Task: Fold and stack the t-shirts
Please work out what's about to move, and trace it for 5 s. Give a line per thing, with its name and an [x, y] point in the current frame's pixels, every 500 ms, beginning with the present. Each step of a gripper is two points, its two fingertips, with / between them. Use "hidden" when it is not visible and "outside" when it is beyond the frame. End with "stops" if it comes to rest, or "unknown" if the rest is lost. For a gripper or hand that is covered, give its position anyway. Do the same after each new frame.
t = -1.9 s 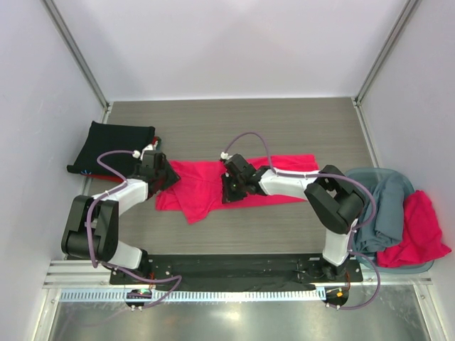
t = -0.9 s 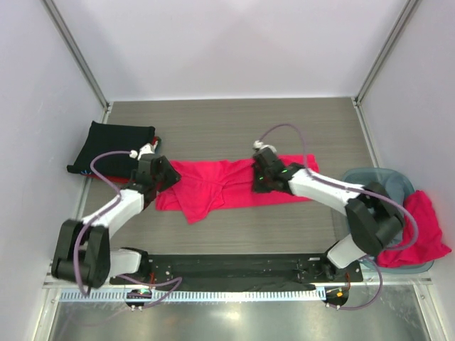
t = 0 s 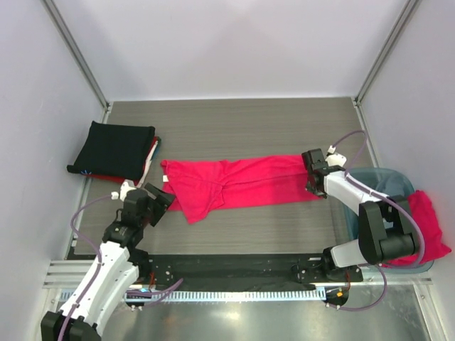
bright red t-shirt: [235, 184] [235, 184] [235, 182] [238, 181] [241, 181] [243, 180] stops
robot's left gripper: [163, 210]/[173, 196] [166, 214]/[174, 199] [171, 195]/[179, 180] [191, 149]/[198, 138] [221, 123]/[227, 116] [216, 122]/[225, 112] [190, 124]/[203, 112] [197, 163]/[212, 154] [211, 218]/[226, 214] [223, 240]/[230, 239] [233, 240]/[233, 240]
robot's right gripper: [317, 192]/[317, 192] [316, 193]/[316, 193] [312, 193]/[312, 193] [267, 219]/[267, 219] [203, 243]/[203, 243] [240, 163]/[242, 163] [268, 135]/[277, 140] [259, 124]/[266, 130] [257, 118]/[261, 121] [259, 120]/[259, 120] [266, 117]/[266, 117]

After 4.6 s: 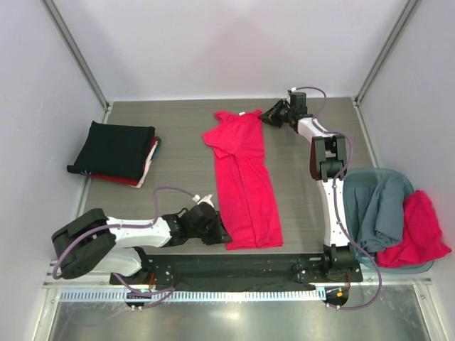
bright red t-shirt: [245, 179] [246, 179] [247, 179] [248, 178] [248, 178] [248, 178] [248, 178] [248, 178] [248, 177] [248, 164] [248, 157]
robot's left gripper: [229, 240]/[231, 239] [230, 240]/[230, 240] [217, 237]/[227, 234] [195, 219]/[214, 212] [199, 227]/[216, 223] [208, 235]/[221, 232] [214, 238]/[223, 235] [219, 241]/[223, 240] [224, 237]/[224, 237] [223, 203]/[223, 203] [224, 174]/[224, 174]
robot's right gripper: [259, 119]/[259, 119] [270, 117]/[270, 117] [271, 115]/[275, 121] [269, 126]/[286, 136] [275, 199]/[284, 203] [269, 234]/[277, 237] [272, 246]/[275, 247] [274, 246]/[274, 246] [273, 241]/[273, 241] [275, 204]/[275, 204] [273, 171]/[273, 171]

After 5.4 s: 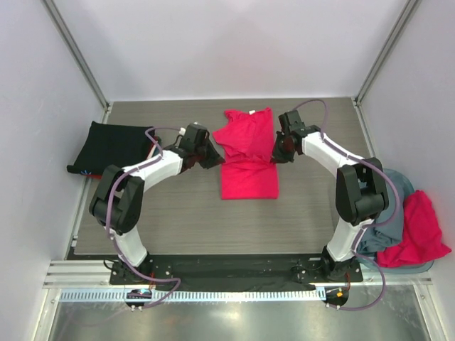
bright red t-shirt: [248, 153] [248, 151] [248, 151] [248, 151] [248, 151] [248, 151] [248, 151] [246, 143] [242, 164] [242, 170] [243, 166]
robot's left gripper: [223, 161]/[223, 161] [218, 149]/[226, 143] [212, 178]/[224, 172] [216, 193]/[226, 189] [218, 196]/[226, 192] [222, 194]/[228, 191] [227, 190]/[227, 190] [223, 175]/[223, 175] [216, 202]/[216, 202] [220, 210]/[220, 210] [216, 179]/[216, 179]
robot's right gripper: [273, 162]/[273, 162] [265, 143]/[279, 148] [277, 168]/[288, 173] [273, 187]/[281, 190] [275, 188]/[275, 188] [275, 190]/[275, 190] [274, 189]/[274, 189] [273, 168]/[273, 168] [277, 193]/[277, 193] [281, 193]/[281, 193] [277, 164]/[277, 164]

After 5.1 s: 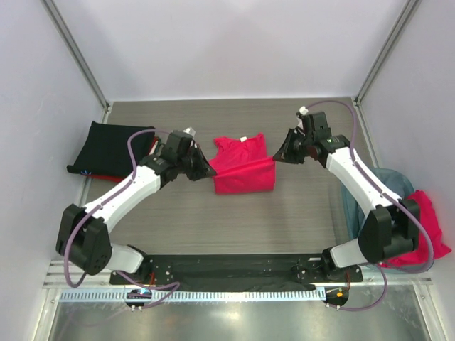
bright red t-shirt: [244, 165] [242, 158] [241, 154] stops
stack of folded black, red and white shirts: [116, 153] [116, 153] [116, 153] [116, 153] [116, 153] [116, 153] [116, 153] [116, 153] [127, 150] [144, 147] [145, 146]
robot's left gripper: [215, 173]/[215, 173] [214, 144]/[214, 144] [205, 136]/[218, 125] [210, 148]/[223, 139] [206, 149]/[221, 141] [170, 146]/[190, 147] [156, 152]/[169, 157] [149, 157]/[150, 158] [160, 152]/[161, 153] [181, 144]/[198, 148] [203, 140]/[225, 139]
robot's right gripper: [275, 158]/[275, 158] [270, 130]/[270, 130] [264, 121]/[276, 128] [263, 131]/[272, 137] [261, 135]/[268, 140] [261, 138]/[267, 142] [261, 139]/[267, 143] stops

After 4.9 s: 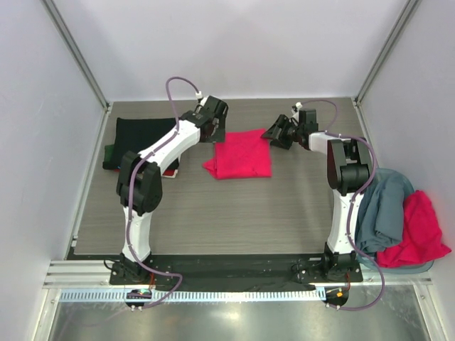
bright red t-shirt: [241, 154] [241, 154] [241, 154] [239, 152] [237, 157] [204, 147] [155, 143] [139, 145] [139, 142] [140, 140] [142, 141]
robot's left gripper: [194, 139]/[216, 140] [207, 150]/[226, 146] [213, 147]/[226, 140] [221, 141]/[223, 140] [221, 144]/[221, 144] [193, 125]/[193, 125] [125, 118]/[126, 118] [112, 128]/[112, 128] [113, 122]/[113, 122] [117, 121]/[117, 120] [115, 127]/[123, 113]
robot's right gripper: [262, 137]/[271, 143] [259, 139]/[266, 143] [257, 139]/[264, 143] [257, 140]/[259, 141] [257, 143]/[257, 143] [226, 132]/[226, 132] [178, 130]/[178, 130] [161, 134]/[161, 134] [162, 129]/[162, 129] [165, 126]/[165, 126] [166, 120]/[179, 123]

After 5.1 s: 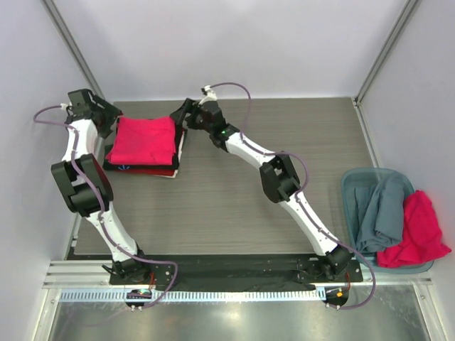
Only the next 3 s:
robot's left gripper: [113, 129]/[121, 113] [110, 118]/[122, 103] [168, 124]/[186, 118] [192, 138]/[208, 136] [196, 172]/[214, 171] [203, 188]/[226, 193] [197, 187]/[219, 193]
robot's right gripper: [170, 117]/[183, 120] [182, 124]/[196, 125] [232, 145]/[249, 144] [258, 176]/[278, 176] [266, 179]/[285, 180] [272, 178]/[292, 180] [274, 177]/[296, 181]

